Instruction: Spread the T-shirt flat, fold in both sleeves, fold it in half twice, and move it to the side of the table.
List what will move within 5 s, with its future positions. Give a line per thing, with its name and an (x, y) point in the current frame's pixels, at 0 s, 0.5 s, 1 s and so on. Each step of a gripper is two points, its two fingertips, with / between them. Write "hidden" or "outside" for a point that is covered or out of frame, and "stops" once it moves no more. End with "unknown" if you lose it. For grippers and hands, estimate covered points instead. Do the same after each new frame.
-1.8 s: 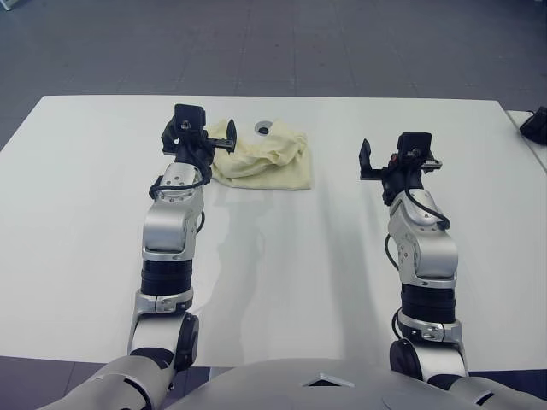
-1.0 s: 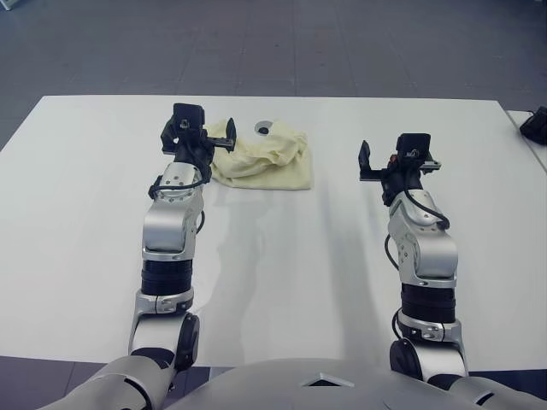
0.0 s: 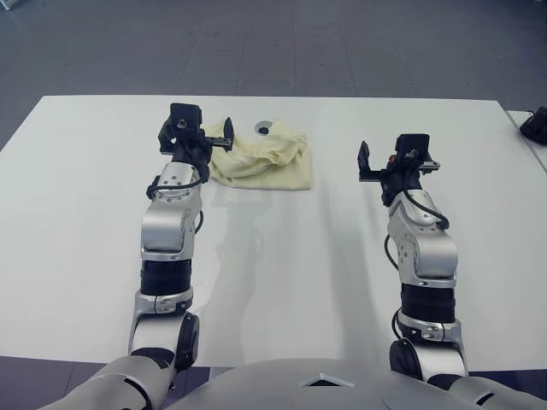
pale yellow T-shirt: (261, 158) (267, 178) (274, 198) (280, 218) (280, 218) (280, 218) (280, 218) (280, 218) (280, 218) (283, 211) (293, 166)
left gripper: (170, 117)/(229, 117) (189, 125)/(240, 133) (207, 133)/(250, 149) (226, 141)/(261, 166) (228, 144)/(256, 175) (231, 147)/(251, 185) (247, 162)/(251, 204) (257, 179)/(252, 210) (254, 191)/(252, 206) (251, 182)/(250, 186) (253, 112)/(253, 115)
right gripper: (363, 141)/(424, 141) (347, 177)/(393, 162) (330, 213)/(361, 184) (314, 249)/(330, 205) (314, 242)/(324, 213) (314, 234)/(319, 221) (315, 230)/(317, 224) (315, 229)/(316, 224) (314, 228)/(315, 223) (321, 207)/(322, 202) (352, 123)/(354, 119)

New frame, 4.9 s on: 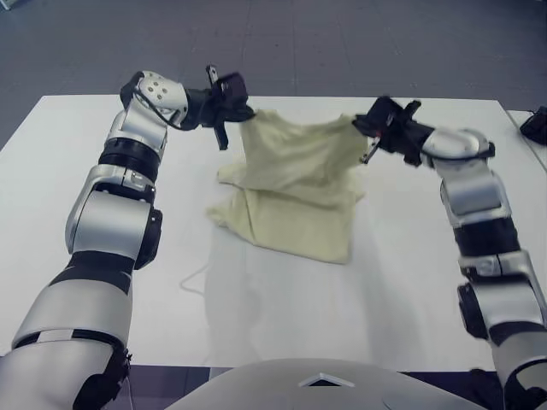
pale yellow T-shirt: (293, 185) (291, 87) (294, 84) (300, 146) (303, 203) (300, 197) (296, 103) (298, 57) (301, 81) (293, 167) (290, 227)
left gripper: (253, 112)/(253, 115) outside outside (239, 206)/(238, 209) (234, 244)/(232, 248) (235, 200)/(234, 203) (246, 75)/(246, 79) outside (224, 36)/(224, 39) (226, 187)/(224, 190) (225, 288)/(223, 291)
right gripper: (352, 123)/(354, 119) outside outside (365, 213)/(368, 208) (355, 260)/(358, 254) (351, 225)/(353, 219) (359, 101)/(362, 97) outside (391, 39)/(394, 35) (367, 181)/(371, 175) (354, 287)/(357, 280)

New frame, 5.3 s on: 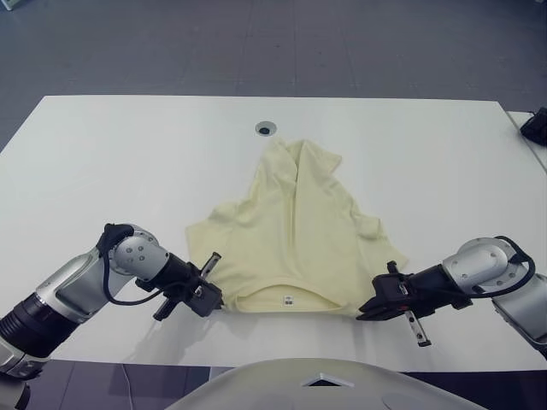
left gripper: (223, 303)/(221, 307) (238, 243)/(232, 265) (245, 179)/(245, 214) (253, 187)/(246, 230) (246, 186)/(238, 229) (246, 186)/(238, 229) (245, 186)/(237, 228) (243, 182)/(236, 225) (233, 179)/(231, 221) (190, 174)/(211, 204) (175, 214)/(197, 230)
right gripper: (356, 319)/(359, 311) (353, 249)/(350, 225) (343, 152)/(368, 123) (339, 146)/(371, 114) (335, 156)/(366, 125) (342, 165)/(371, 133) (371, 163)/(400, 128) (375, 157)/(403, 122) (359, 173)/(384, 147) (380, 138)/(425, 112) (398, 141)/(456, 127)

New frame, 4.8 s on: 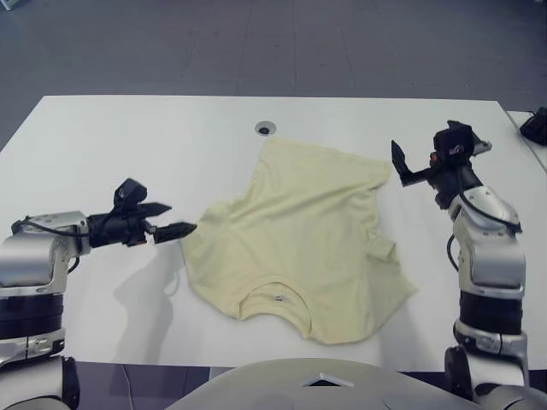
pale yellow T-shirt: (299, 241) (299, 241) (299, 241) (295, 236) (292, 229) (296, 230) stops
left gripper: (172, 208)/(197, 226) (179, 224)/(197, 235) (185, 230)/(195, 236) (185, 220)/(188, 222) (191, 207)/(194, 209) (223, 210)/(227, 212) (250, 220)/(256, 224) (242, 202)/(261, 213) (234, 184)/(265, 202) (234, 183)/(266, 201) (238, 190)/(270, 207)
right gripper: (392, 140)/(448, 121) (406, 141)/(468, 137) (412, 145)/(477, 148) (402, 180)/(460, 186) (389, 224)/(437, 233) (383, 217)/(430, 227) (381, 211)/(426, 221) (379, 209)/(425, 218) (377, 208)/(423, 216) (374, 208)/(419, 216) (371, 208)/(417, 217)

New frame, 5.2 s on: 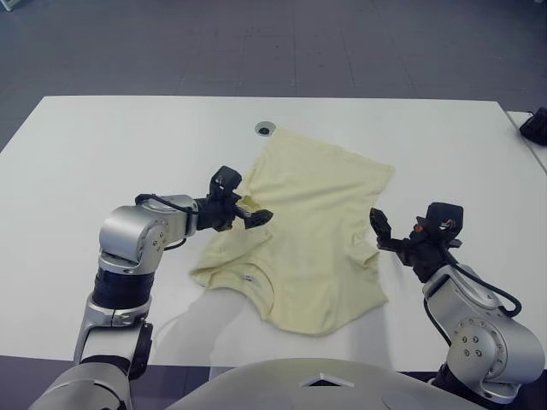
pale yellow T-shirt: (300, 231) (300, 231) (300, 231) (300, 231) (300, 231) (300, 231) (299, 231) (296, 231) (299, 230) (320, 232) (333, 227)
left gripper: (242, 197)/(273, 214) (245, 188)/(278, 200) (189, 143)/(227, 139) (194, 146)/(232, 142) (197, 148)/(235, 145) (200, 151)/(238, 148) (204, 154)/(242, 151) (207, 156)/(245, 152) (209, 156)/(248, 153) (208, 156)/(246, 152) (204, 161)/(243, 157)
right gripper: (371, 208)/(416, 217) (379, 221)/(424, 229) (368, 284)/(409, 283) (360, 303)/(386, 298) (366, 315)/(379, 312) (369, 314)/(383, 312) (367, 305)/(387, 303) (364, 290)/(370, 289) (350, 266)/(355, 265) (389, 255)/(394, 254) (399, 238)/(404, 237)

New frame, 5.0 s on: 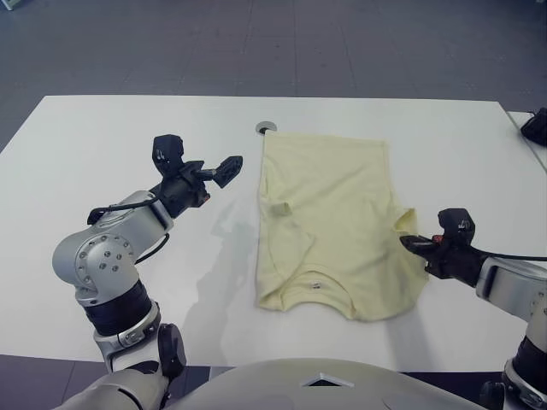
pale yellow T-shirt: (333, 227) (329, 228) (325, 228) stops
left gripper: (204, 161)/(243, 157) (208, 166)/(246, 160) (210, 170)/(248, 164) (210, 172)/(248, 166) (210, 174)/(248, 168) (210, 175)/(248, 169) (211, 175)/(249, 169) (212, 176)/(250, 170) (210, 173)/(248, 170) (210, 175)/(248, 174) (212, 184)/(249, 194)
right gripper: (399, 238)/(404, 237) (370, 235)/(376, 232) (350, 235)/(357, 232) (366, 255)/(375, 247) (381, 275)/(394, 261) (391, 286)/(399, 277) (396, 288)/(398, 285) (383, 278)/(387, 275) (369, 261)/(382, 252) (360, 278)/(384, 256) (360, 276)/(390, 247)

